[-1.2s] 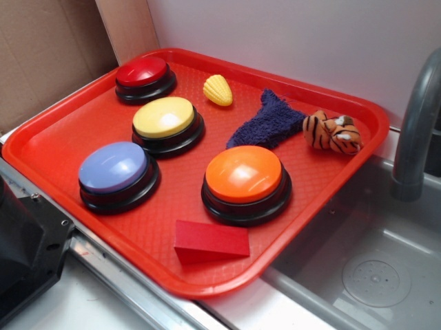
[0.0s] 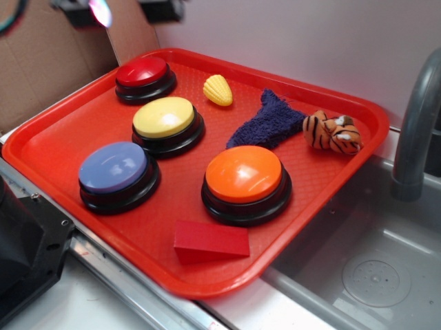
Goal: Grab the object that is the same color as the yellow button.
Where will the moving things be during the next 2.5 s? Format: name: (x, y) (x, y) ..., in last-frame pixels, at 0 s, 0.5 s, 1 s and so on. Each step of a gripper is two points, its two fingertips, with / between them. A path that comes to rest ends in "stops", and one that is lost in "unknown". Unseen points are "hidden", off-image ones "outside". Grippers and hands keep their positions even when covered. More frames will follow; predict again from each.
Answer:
yellow toy seashell: (218, 90) (218, 90) (218, 90) (210, 88) (199, 86) (166, 37)
robot's right gripper: (112, 30)/(170, 27) (186, 72)/(242, 68) (199, 77)/(250, 77) (196, 96)/(242, 97) (208, 104)/(245, 101) (167, 58)/(201, 63)

